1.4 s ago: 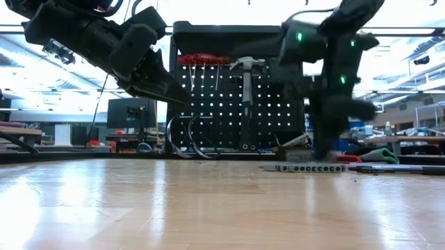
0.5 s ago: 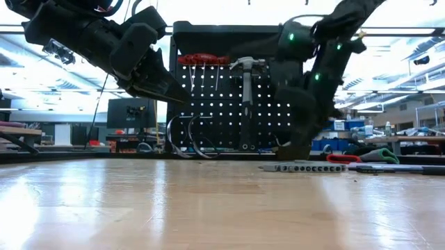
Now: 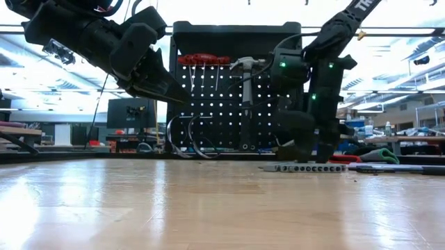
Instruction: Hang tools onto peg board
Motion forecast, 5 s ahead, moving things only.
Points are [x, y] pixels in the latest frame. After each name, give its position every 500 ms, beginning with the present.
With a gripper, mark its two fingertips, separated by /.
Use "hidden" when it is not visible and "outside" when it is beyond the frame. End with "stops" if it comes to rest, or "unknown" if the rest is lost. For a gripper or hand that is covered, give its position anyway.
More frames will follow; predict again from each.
grey perforated bar: [313, 163] [305, 151] [298, 139] [291, 127] [295, 139] [299, 150] [303, 162] [301, 161] [298, 157] [292, 134] [290, 124]
robot's right gripper: [305, 175]/[323, 175] [309, 169]/[315, 168] [298, 138]/[303, 137] [296, 134]/[302, 134] [289, 114]/[302, 116] [302, 115]/[311, 117] [302, 143]/[313, 143] [303, 170]/[313, 169] [307, 169]/[311, 169] [294, 123]/[298, 124] [289, 127]/[298, 127]

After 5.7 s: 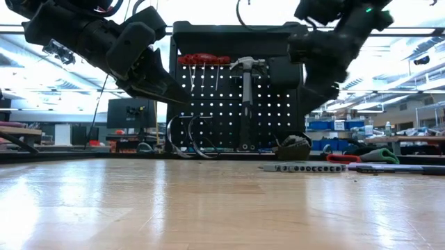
grey perforated bar: [315, 166] [315, 166] [315, 166] [312, 152] [306, 121] [292, 115] [289, 119] [286, 122] [286, 122] [286, 125] [292, 140]
robot's left gripper: [184, 103]/[188, 100] [185, 102]/[189, 99] [186, 101]/[189, 98] [195, 86]/[200, 78] [198, 81]/[203, 71] [198, 81]/[203, 71] [198, 80]/[203, 71] [199, 78]/[204, 68] stops
robot's right gripper: [299, 108]/[302, 116] [347, 155]/[338, 154] [341, 183]/[332, 179] [327, 163]/[324, 161] [319, 124]/[319, 123] [300, 121]/[304, 120] [295, 128]/[300, 127] [292, 130]/[297, 129] [292, 130]/[297, 129] [295, 132]/[300, 131] [294, 132]/[302, 132]

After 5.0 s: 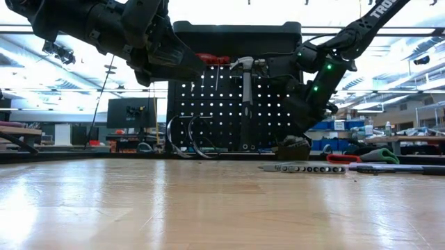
grey perforated bar: [313, 168] [313, 168] [313, 168] [313, 168] [313, 168] [311, 168] [297, 138] [289, 124] stops
grey perforated bar: [281, 167] [281, 167] [281, 167] [281, 167] [281, 167] [277, 167] [272, 166] stops
robot's left gripper: [200, 77]/[205, 67] [200, 77]/[205, 67] [200, 77]/[205, 67] [201, 75]/[206, 64] [201, 74]/[207, 63] [208, 55]/[214, 39] [203, 72]/[207, 58] [187, 85]/[192, 78] [183, 90]/[187, 82] stops
robot's right gripper: [294, 132]/[302, 132] [295, 134]/[302, 133] [301, 109]/[308, 109] [320, 125]/[319, 128] [325, 156]/[321, 157] [329, 183]/[327, 181] [307, 144]/[308, 144] [295, 127]/[298, 126] [290, 130]/[294, 129] [293, 128]/[299, 127] [292, 128]/[301, 128]

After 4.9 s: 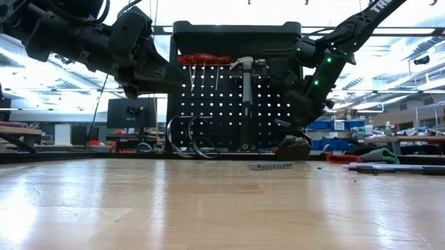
grey perforated bar: [288, 124] [289, 125] [288, 131] [286, 142] [284, 154] [283, 160] [283, 160] [284, 160] [286, 138] [290, 124] [291, 138]
robot's left gripper: [183, 90]/[187, 81] [183, 90]/[187, 80] [184, 90]/[186, 77] [178, 84]/[176, 69] [169, 90]/[167, 74] [170, 93]/[170, 79] [172, 93]/[172, 80] stops
robot's right gripper: [292, 128]/[301, 128] [291, 129]/[304, 130] [291, 127]/[306, 129] [285, 126]/[303, 128] [288, 116]/[305, 117] [280, 129]/[297, 131] [272, 152]/[294, 153] [286, 169]/[296, 168] [297, 138]/[302, 139] [290, 118]/[297, 119] [281, 126]/[293, 127]

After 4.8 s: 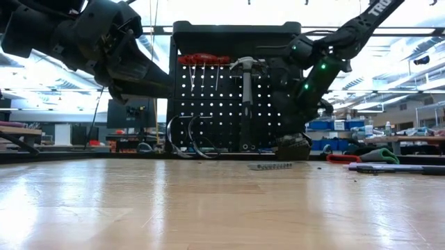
grey perforated bar: [270, 166] [270, 166] [270, 166] [270, 166] [270, 166] [273, 163] [279, 151] [285, 129] [284, 136] [282, 140] [282, 140]
robot's left gripper: [172, 95]/[172, 83] [171, 96]/[171, 84] [172, 94]/[172, 82] [173, 93]/[172, 83] [175, 93]/[176, 85] [174, 97]/[175, 89] [173, 99]/[173, 90] [173, 100]/[173, 90] [172, 102]/[173, 92] stops
robot's right gripper: [283, 128]/[292, 129] [274, 106]/[285, 111] [295, 144]/[287, 144] [285, 146]/[281, 146] [276, 157]/[272, 156] [288, 180]/[284, 178] [300, 136]/[299, 134] [295, 129]/[299, 128] [288, 132]/[300, 132] [316, 106]/[324, 107] [420, 138]/[411, 142]

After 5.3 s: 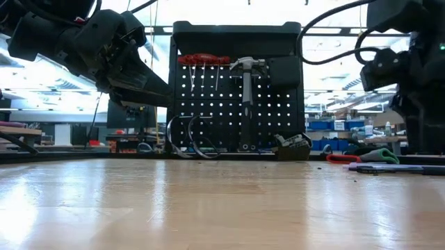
black and silver pen: [403, 169] [403, 170] [389, 165] [372, 167] [369, 167] [369, 168] [397, 170] [425, 172] [438, 173] stops
robot's left gripper: [171, 103]/[171, 93] [171, 103]/[171, 92] [171, 103]/[171, 93] [171, 103]/[171, 93] [171, 103]/[171, 93] [171, 103]/[170, 93] [171, 103]/[170, 93] [170, 112]/[171, 100] [280, 98]/[286, 85] [339, 118]/[350, 105] [369, 100]/[385, 82]
robot's right gripper: [429, 152]/[416, 152] [388, 170]/[375, 164] [376, 175]/[374, 174] [337, 103]/[337, 104] [333, 138]/[329, 140] [342, 190]/[337, 187] [320, 139]/[320, 139] [385, 107]/[383, 111] outside outside outside

